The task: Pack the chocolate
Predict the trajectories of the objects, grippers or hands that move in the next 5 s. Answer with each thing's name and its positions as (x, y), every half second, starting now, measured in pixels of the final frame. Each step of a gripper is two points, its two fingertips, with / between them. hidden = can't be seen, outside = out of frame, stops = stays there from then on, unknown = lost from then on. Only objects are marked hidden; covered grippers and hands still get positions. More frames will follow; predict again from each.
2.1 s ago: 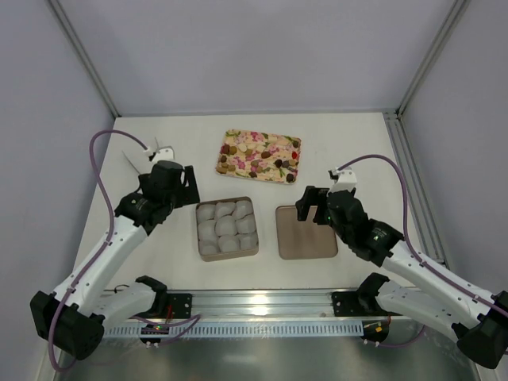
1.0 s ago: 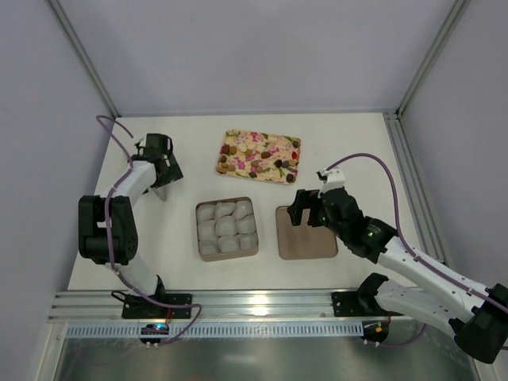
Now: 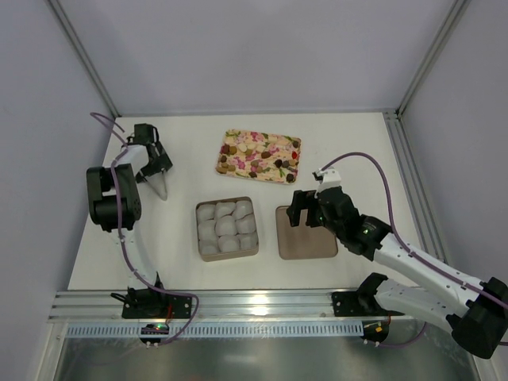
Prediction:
metal tongs: (151, 169) (152, 170) (161, 166) (170, 162) (187, 161) (213, 166) (224, 169) (227, 171) (227, 172) (227, 170) (227, 164)
robot's left gripper: (145, 181)/(165, 171) (150, 178)/(162, 172) (148, 168)/(161, 162) (159, 173)/(173, 168) (185, 167)/(200, 165) (211, 173)/(225, 173) (219, 175)/(232, 176) (222, 177)/(234, 178) (224, 177)/(235, 178) (225, 178)/(233, 178) (226, 170)/(233, 170)

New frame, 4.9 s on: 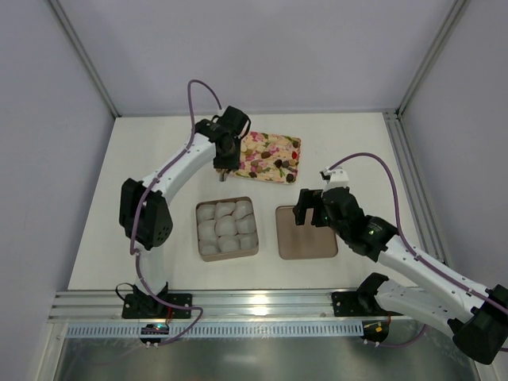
metal tongs: (228, 164) (221, 164) (200, 193) (194, 214) (193, 221) (194, 219) (203, 198) (217, 170) (219, 167) stops
square caramel chocolate: hidden hidden (211, 183) (206, 201) (205, 209) (209, 210) stops
robot's left gripper: (226, 170)/(233, 170) (219, 170)/(227, 170) (198, 197)/(206, 197) (190, 218)/(198, 218) (188, 226)/(197, 225) (188, 225)/(199, 225) (197, 196)/(210, 195) (212, 179)/(225, 180) (213, 176)/(226, 176) stops
robot's right gripper: (294, 209)/(322, 207) (294, 210)/(321, 208) (290, 213)/(317, 210) (286, 216)/(313, 212) (285, 217)/(311, 213) (284, 216)/(311, 213) (284, 215)/(310, 212) (286, 215)/(313, 212) (290, 213)/(317, 210) stops

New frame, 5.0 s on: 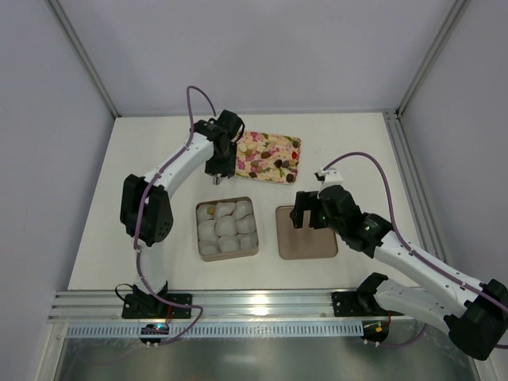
metal tongs: (221, 166) (221, 167) (221, 166) (220, 164) (218, 160) (215, 162) (213, 192) (209, 212) stops
robot's left gripper: (216, 176)/(228, 177) (218, 176)/(228, 177) (219, 177)/(227, 177) (220, 174)/(226, 175) (220, 172)/(225, 173) (215, 169)/(221, 169) (212, 198)/(218, 199) (206, 216)/(212, 217) stops

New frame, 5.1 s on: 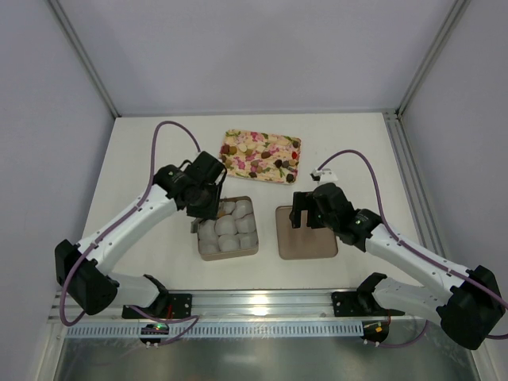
metal tongs: (209, 214) (224, 184) (249, 168) (251, 168) (252, 168) (245, 163) (227, 178) (226, 194) (225, 210) (228, 210) (231, 194)
round caramel chocolate: (263, 164) (263, 164) (263, 164) hidden hidden hidden (241, 167) (241, 185) (241, 203) (246, 207) (247, 208)
robot's left gripper: (205, 216)/(214, 217) (222, 184)/(233, 186) (243, 176)/(253, 179) (247, 178)/(257, 181) (248, 176)/(254, 178) (244, 169)/(250, 171) (223, 183)/(229, 184) (215, 214)/(221, 216) (222, 213)/(229, 215) (223, 213)/(232, 215) (224, 197)/(235, 200)

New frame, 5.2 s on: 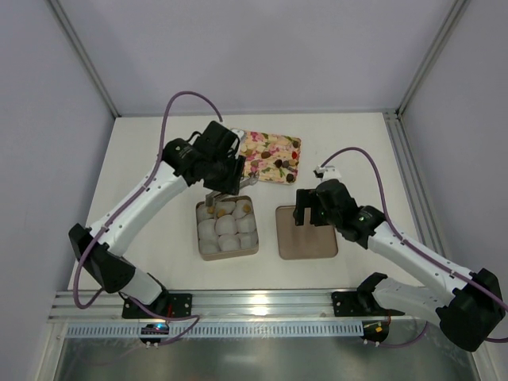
metal tongs: (232, 188) (226, 170) (224, 163) (224, 165) (225, 167) (224, 167) (223, 163) (222, 159) (223, 162) (225, 165) (227, 169)
robot's left gripper: (225, 189)/(237, 192) (217, 176)/(230, 179) (217, 171)/(229, 173) (219, 171)/(229, 173) (220, 173)/(229, 174) (222, 172)/(228, 173) (221, 170)/(229, 172) (219, 168)/(229, 170) (221, 173)/(231, 175) (221, 177)/(231, 178) (223, 177)/(232, 179)

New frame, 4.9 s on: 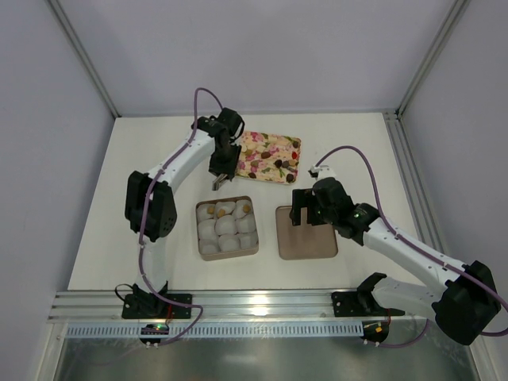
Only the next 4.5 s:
metal tongs: (226, 170) (227, 168) (227, 166) (228, 164) (230, 165) (232, 165) (233, 164) (232, 162) (231, 159) (229, 156)
robot's left gripper: (223, 178)/(232, 180) (221, 177)/(231, 179) (223, 179)/(231, 181) (224, 170)/(231, 172) (222, 171)/(232, 173) (226, 170)/(236, 172) (227, 169)/(236, 171) (229, 168)/(235, 169) stops

